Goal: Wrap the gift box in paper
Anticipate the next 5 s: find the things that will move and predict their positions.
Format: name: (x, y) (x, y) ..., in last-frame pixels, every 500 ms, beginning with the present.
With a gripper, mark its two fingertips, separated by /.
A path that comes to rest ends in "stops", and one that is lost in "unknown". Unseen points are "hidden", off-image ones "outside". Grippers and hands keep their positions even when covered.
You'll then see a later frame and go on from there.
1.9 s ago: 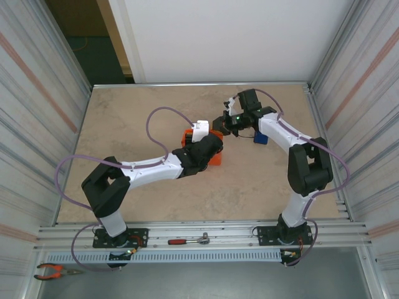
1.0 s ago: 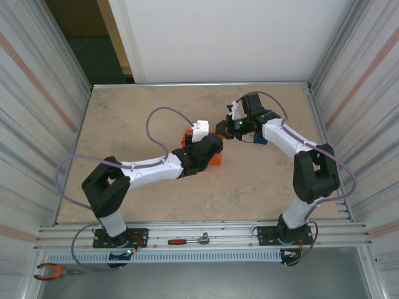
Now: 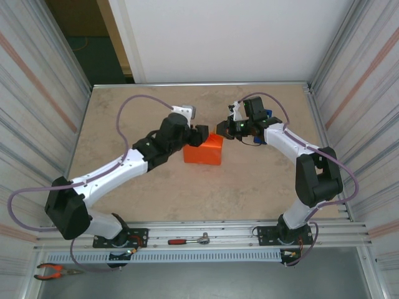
gift box wrapped in orange paper: (203, 147) (203, 147) (203, 147) (203, 147) (203, 148) (203, 152) (204, 154) stops
robot's left gripper: (193, 126)/(205, 128) (195, 102)/(197, 103) (204, 122)/(204, 122) (201, 129)/(201, 129) (201, 133)/(202, 133) (201, 140)/(201, 141) (200, 142)/(200, 142) (200, 148)/(200, 148) stops
robot's right gripper: (214, 133)/(214, 133) (214, 132)/(214, 132) (214, 132)/(214, 132) (214, 132)/(214, 132) (214, 132)/(214, 132) (214, 133)/(214, 133) (214, 133)/(214, 133) (213, 134)/(213, 134) (212, 140)/(212, 140) (210, 137)/(210, 137) (204, 141)/(204, 141)

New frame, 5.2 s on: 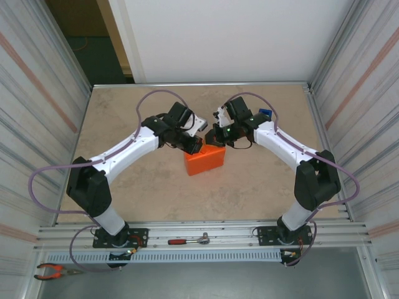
robot's left gripper: (200, 148)/(200, 148) (197, 137)/(199, 138) (204, 147)/(204, 147) (188, 148)/(188, 148) (184, 152)/(184, 152) (188, 153)/(188, 153) (192, 154)/(192, 154) (194, 139)/(194, 139) (200, 142)/(200, 142) (203, 145)/(203, 145) (203, 150)/(203, 150)

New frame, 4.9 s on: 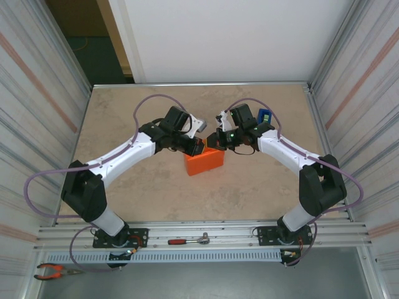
robot's right gripper: (205, 145)/(205, 145) (209, 143)/(209, 143) (262, 109)/(266, 118) (272, 117)/(274, 127) (268, 119)/(270, 126) (267, 123)/(268, 128) (265, 124)/(266, 128) (265, 127)/(265, 128) (265, 127)/(265, 127) (265, 124)/(265, 124) (264, 134)/(264, 134)

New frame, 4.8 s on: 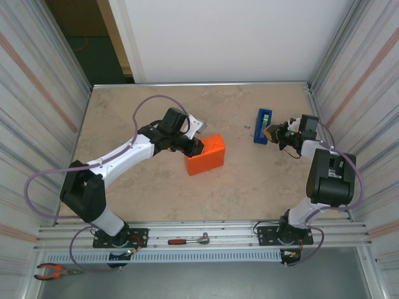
strip of clear tape: (263, 133) (262, 140) (262, 143) (261, 144) (257, 143) (253, 141) (224, 143) (215, 146) (210, 146) stops
robot's right gripper: (264, 130)/(264, 130) (264, 137)/(264, 137) (263, 142)/(263, 142) (262, 142)/(262, 142) (256, 146)/(256, 146) (254, 137)/(254, 137) (225, 137)/(225, 137) (214, 145)/(214, 145) (212, 145)/(212, 145) stops

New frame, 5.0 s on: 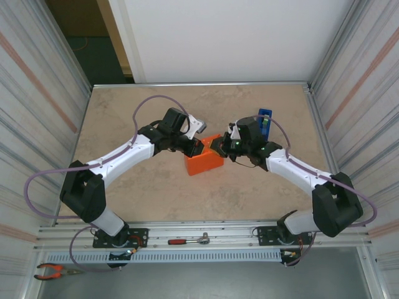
robot's left gripper: (203, 150)/(203, 150) (203, 150)/(203, 150) (203, 149)/(203, 149) (202, 134)/(202, 134) (209, 138)/(209, 138) (208, 144)/(208, 144) (211, 136)/(211, 136) (209, 139)/(210, 139) (207, 138)/(207, 138) (203, 142)/(203, 142) (204, 150)/(204, 150)

